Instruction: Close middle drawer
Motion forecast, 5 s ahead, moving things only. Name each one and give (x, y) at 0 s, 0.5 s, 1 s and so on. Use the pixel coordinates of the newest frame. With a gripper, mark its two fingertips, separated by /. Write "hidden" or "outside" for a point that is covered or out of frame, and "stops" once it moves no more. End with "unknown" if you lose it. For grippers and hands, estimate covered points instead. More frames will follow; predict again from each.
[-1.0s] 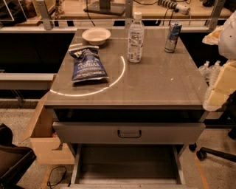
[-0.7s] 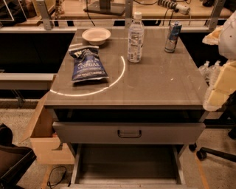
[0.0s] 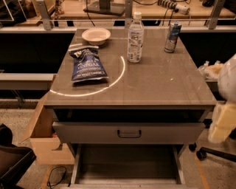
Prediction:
robot gripper: (205, 70)/(213, 141) (212, 104)/(220, 172) (215, 134)/(224, 188) (215, 139)/(222, 188) (210, 151)/(217, 188) (203, 166)/(211, 188) outside outside outside outside outside

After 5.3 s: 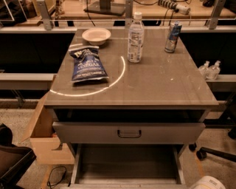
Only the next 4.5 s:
gray drawer with black handle: (128, 169) (128, 169) (128, 167) (128, 164) (128, 162) (128, 158) (127, 154) (127, 149) (127, 145) (127, 142)
robot gripper: outside outside outside outside outside (155, 177)/(158, 188) (152, 170)/(156, 183) (149, 164)/(153, 179) (146, 158)/(150, 173) (143, 154)/(147, 168)

